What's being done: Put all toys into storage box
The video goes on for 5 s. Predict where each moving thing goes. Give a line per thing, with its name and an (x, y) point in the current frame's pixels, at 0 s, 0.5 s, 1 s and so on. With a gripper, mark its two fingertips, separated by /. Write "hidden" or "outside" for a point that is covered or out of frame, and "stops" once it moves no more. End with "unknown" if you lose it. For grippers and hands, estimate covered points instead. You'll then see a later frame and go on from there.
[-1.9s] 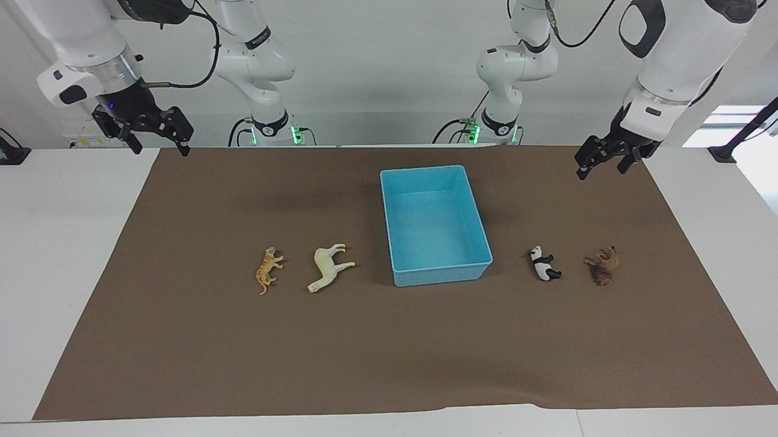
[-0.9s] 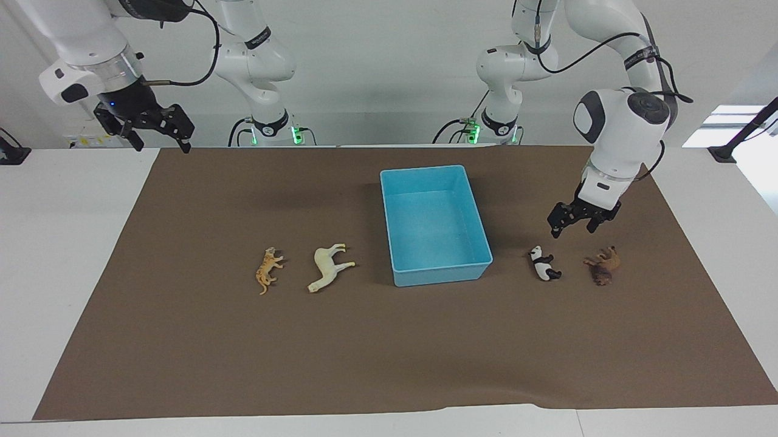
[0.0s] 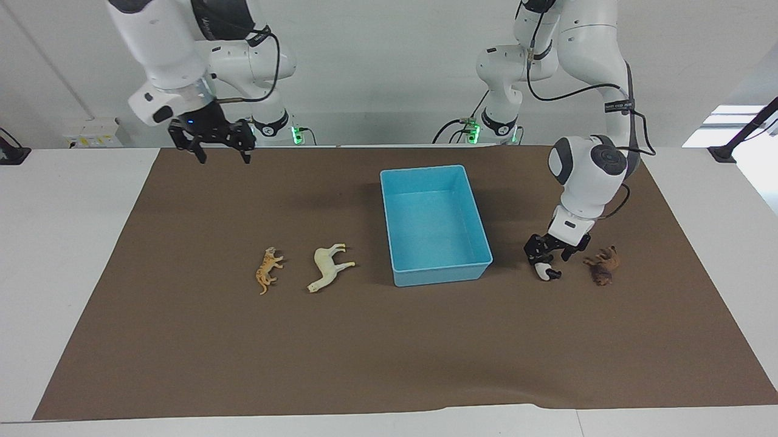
black and white toy panda: (543, 265) (543, 265) (542, 264) (539, 261) (524, 232) (451, 220) (408, 223) (400, 225) stops
cream toy horse: (328, 266) (328, 266) (328, 266) (328, 266) (328, 266) (328, 267) (326, 255) (349, 230) (400, 230) (429, 242) (433, 243)
robot's left gripper: (535, 263)/(566, 259) (531, 263)/(561, 259) (533, 264)/(557, 261) (536, 265)/(553, 263) (521, 231)/(540, 225) (438, 209)/(458, 204) (474, 215)/(506, 207) (570, 248)/(608, 250) (583, 278)/(621, 280) (594, 280)/(631, 281) (591, 279)/(626, 281)
robot's right gripper: (205, 161)/(246, 161) (286, 214)/(322, 209) (301, 241)/(335, 236) (304, 255)/(338, 250) (306, 261)/(339, 256) (313, 263)/(335, 259) (310, 258)/(327, 256) (345, 207)/(366, 207) (417, 216)/(435, 216) (383, 208)/(418, 212) (274, 247)/(312, 257)

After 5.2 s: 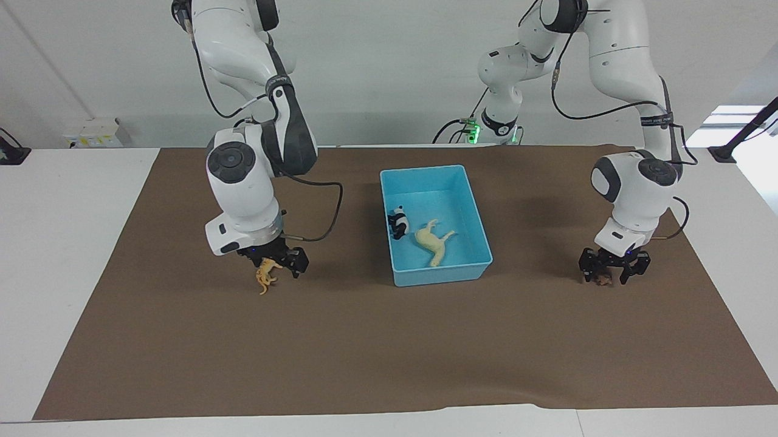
brown toy lion: (604, 268) (604, 268) (605, 268) (606, 268) (593, 261) (534, 239) (490, 235) (461, 239) stops
orange toy tiger: (267, 268) (267, 268) (266, 269) (263, 269) (263, 273) (264, 271) (256, 256) (259, 246) (286, 240) (386, 216) (413, 218)
robot's left gripper: (590, 279)/(624, 281) (592, 280)/(619, 281) (595, 282)/(613, 283) (597, 283)/(612, 284) (587, 274)/(603, 273) (501, 248)/(516, 244) (487, 246)/(501, 241) (460, 241)/(481, 233) (490, 216)/(524, 204) (537, 165)/(574, 157) (548, 162)/(584, 154)
robot's right gripper: (260, 265)/(295, 275) (248, 275)/(279, 286) (257, 274)/(286, 284) (257, 272)/(286, 282) (266, 277)/(277, 281) (262, 272)/(274, 275) (250, 253)/(264, 257) (257, 246)/(271, 250) (313, 236)/(326, 240) (404, 211)/(416, 215) (404, 223)/(425, 231)

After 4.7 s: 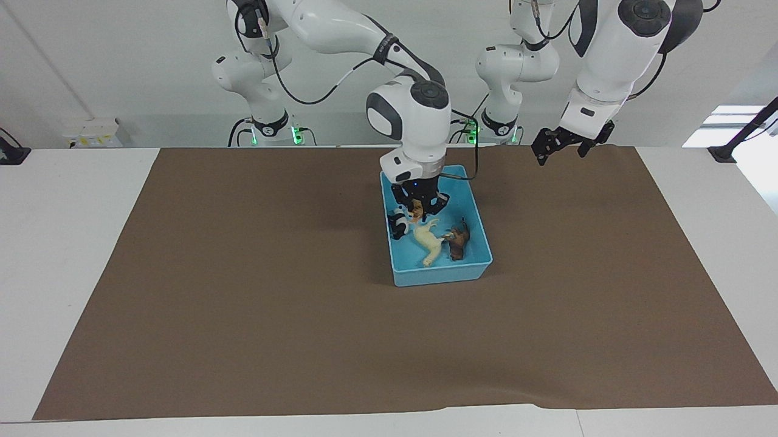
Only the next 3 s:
orange toy tiger: (417, 209) (410, 227) (406, 238) stops
robot's left gripper: (544, 162)/(581, 154) (544, 163)/(581, 155) (541, 165)/(579, 162) (537, 167)/(576, 164) (539, 165)/(578, 164) (543, 166)/(582, 164) (551, 171)/(590, 169)
robot's right gripper: (413, 224)/(425, 228) (392, 220)/(423, 233) (333, 205)/(369, 219) (196, 209)/(240, 214) (135, 172)/(181, 175) (121, 151)/(166, 154) (117, 154)/(162, 158)

